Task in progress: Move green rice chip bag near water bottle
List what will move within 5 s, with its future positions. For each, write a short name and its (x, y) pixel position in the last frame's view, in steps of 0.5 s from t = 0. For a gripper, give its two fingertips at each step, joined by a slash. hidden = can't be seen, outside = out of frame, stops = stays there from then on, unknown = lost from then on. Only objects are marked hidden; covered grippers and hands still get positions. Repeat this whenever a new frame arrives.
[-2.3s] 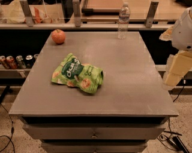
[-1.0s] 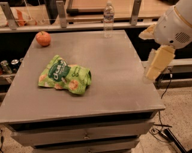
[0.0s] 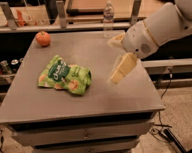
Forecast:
green rice chip bag: (64, 76) (64, 76) (64, 76) (64, 76) (64, 76) (64, 76) (62, 75) (61, 74) (61, 74) (66, 69) (73, 62)
robot gripper: (111, 85)/(108, 43) (100, 86)/(101, 45) (96, 86)/(99, 47) (86, 87)/(93, 51) (79, 88)/(90, 54) (75, 88)/(86, 58) (72, 86)/(82, 62) (70, 84)/(77, 67) (70, 82)/(77, 68) (75, 75)/(81, 61) (82, 63)/(87, 53)

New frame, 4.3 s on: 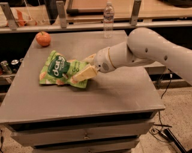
green rice chip bag: (64, 71) (71, 64) (75, 58) (77, 54) (83, 52) (92, 48) (101, 44) (108, 41) (113, 38) (115, 38) (116, 39)
robot gripper: (73, 79)/(79, 64) (80, 67)/(85, 56) (84, 60)/(89, 50) (86, 56)/(91, 46) (90, 53)/(95, 44) (97, 49)/(102, 42) (105, 46)/(110, 39) (111, 43)/(116, 37) (116, 41)/(120, 36) (117, 41)/(121, 36) (118, 42)/(122, 37)

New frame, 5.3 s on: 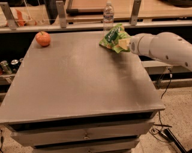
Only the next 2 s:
green rice chip bag: (116, 39) (115, 41) (115, 42) (115, 42) (113, 44)
robot gripper: (118, 42)/(121, 37) (118, 44)/(121, 39) (118, 45)/(121, 40) (117, 46)/(121, 41) (114, 47)/(119, 42)

